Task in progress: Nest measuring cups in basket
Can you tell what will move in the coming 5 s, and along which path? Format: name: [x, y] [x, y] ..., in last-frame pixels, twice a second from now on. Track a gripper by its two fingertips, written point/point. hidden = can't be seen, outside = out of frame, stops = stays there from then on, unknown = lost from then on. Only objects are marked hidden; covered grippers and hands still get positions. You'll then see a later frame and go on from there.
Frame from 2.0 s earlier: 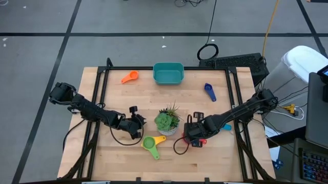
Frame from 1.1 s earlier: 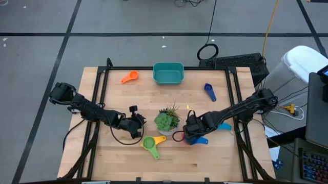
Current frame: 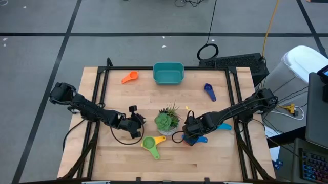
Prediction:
robot's left gripper: [145, 118]/[145, 121] [145, 118]/[145, 121] [145, 118]/[145, 121] [145, 119]/[145, 122] [145, 123]/[145, 126] [142, 130]/[142, 134] [146, 127]/[147, 130] [151, 138]/[151, 141] [149, 144]/[148, 147] [147, 146]/[146, 149] [144, 152]/[143, 155]
robot's right gripper: [192, 136]/[195, 132] [200, 131]/[203, 127] [210, 122]/[212, 117] [212, 120]/[214, 115] [216, 122]/[218, 118] [205, 124]/[207, 120] [200, 134]/[201, 129] [197, 141]/[196, 136] [196, 141]/[195, 136] [195, 139]/[194, 134] [195, 138]/[195, 133]

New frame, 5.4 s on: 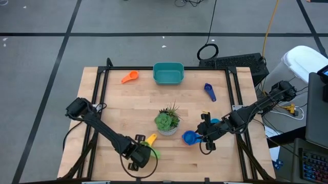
blue measuring cup: [194, 138] [194, 138] [194, 138] [194, 138] [194, 138] [193, 139] [190, 144] [188, 146] [188, 146] [188, 146] hidden
yellow measuring cup: [147, 144] [150, 143] [161, 143] [172, 143] [175, 138] [175, 138] [176, 138] [178, 137] [183, 139] stops
green measuring cup: [150, 150] [152, 147] [163, 149] [173, 149] [176, 144] [176, 144] [176, 144] [179, 143] [185, 144] [188, 144] [188, 144]
robot's left gripper: [143, 152]/[142, 156] [148, 152]/[148, 153] [157, 155]/[157, 156] [171, 152]/[170, 154] [173, 149]/[173, 150] [174, 148]/[173, 150] [173, 148]/[173, 149] [177, 148]/[177, 150] [183, 150]/[183, 152] [185, 150]/[185, 151] [185, 146]/[184, 152]
robot's right gripper: [196, 138]/[195, 133] [195, 138]/[194, 133] [193, 139]/[193, 134] [202, 130]/[203, 125] [199, 128]/[199, 124] [195, 131]/[196, 127] [186, 141]/[186, 136] [191, 132]/[191, 127] [199, 124]/[200, 119] stops

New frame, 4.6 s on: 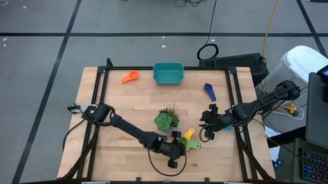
blue measuring cup: [188, 146] hidden hidden hidden hidden hidden hidden [181, 147] stops
yellow measuring cup: [184, 140] [184, 140] [184, 140] [182, 141] [178, 144] [176, 144] [177, 142] stops
green measuring cup: [188, 144] [188, 144] [188, 144] [186, 146] [183, 149] [182, 149] [181, 147] stops
robot's left gripper: [185, 149]/[185, 151] [185, 146]/[184, 152] [184, 147]/[184, 152] [185, 145]/[184, 150] [184, 147]/[184, 151] [178, 149]/[177, 153] [176, 145]/[175, 150] [176, 140]/[176, 144] [169, 131]/[168, 135] [159, 124]/[159, 129] [142, 114]/[143, 117]
robot's right gripper: [199, 125]/[200, 120] [199, 126]/[200, 121] [197, 128]/[198, 124] [192, 125]/[193, 121] [190, 126]/[190, 122] [190, 126]/[190, 122] [190, 126]/[190, 122] [193, 122]/[194, 118] [202, 111]/[203, 106] stops

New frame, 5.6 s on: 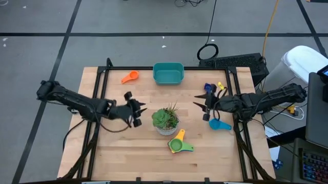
robot's left gripper: [146, 104]/[147, 108] [140, 81]/[143, 84] [135, 75]/[138, 77] [135, 75]/[137, 77] [131, 77]/[134, 80] [130, 81]/[132, 84] [133, 80]/[134, 81] [134, 78]/[135, 79] [134, 78]/[136, 80] [136, 82]/[137, 85] [137, 83]/[138, 85]
robot's right gripper: [193, 102]/[194, 97] [197, 83]/[199, 78] [203, 70]/[206, 67] [206, 74]/[209, 71] [207, 76]/[210, 74] [206, 78]/[209, 75] [207, 90]/[209, 87] [212, 106]/[213, 103] [216, 123]/[218, 119] [215, 129]/[217, 125] [216, 132]/[217, 127]

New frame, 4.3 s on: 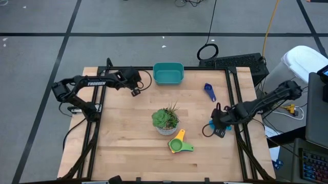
light blue measuring cup: [219, 125] [220, 126] [221, 127] [217, 128] [203, 131] [190, 135] [186, 140] [182, 144] stops
robot's right gripper: [216, 127]/[218, 123] [216, 132]/[217, 128] [216, 132]/[217, 127] [215, 131]/[215, 131] [194, 133]/[194, 133] [188, 138]/[188, 138] [182, 147]/[182, 147] [178, 150]/[178, 150] [179, 153]/[178, 150] [179, 154]/[176, 148] [183, 145]/[181, 138]

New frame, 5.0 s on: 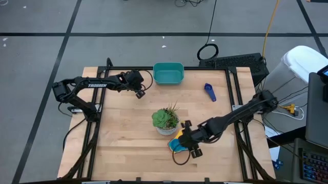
robot's left gripper: [139, 84]/[141, 86] [139, 83]/[140, 85] [135, 79]/[137, 81] [131, 79]/[132, 81] [130, 80]/[131, 83] [132, 76]/[133, 78] [133, 75]/[134, 77] [132, 74]/[133, 76] [132, 75]/[133, 77] [132, 80]/[132, 80] [136, 79]/[136, 79]
robot's right gripper: [183, 145]/[181, 138] [201, 124]/[201, 117] [204, 120]/[206, 115] stops

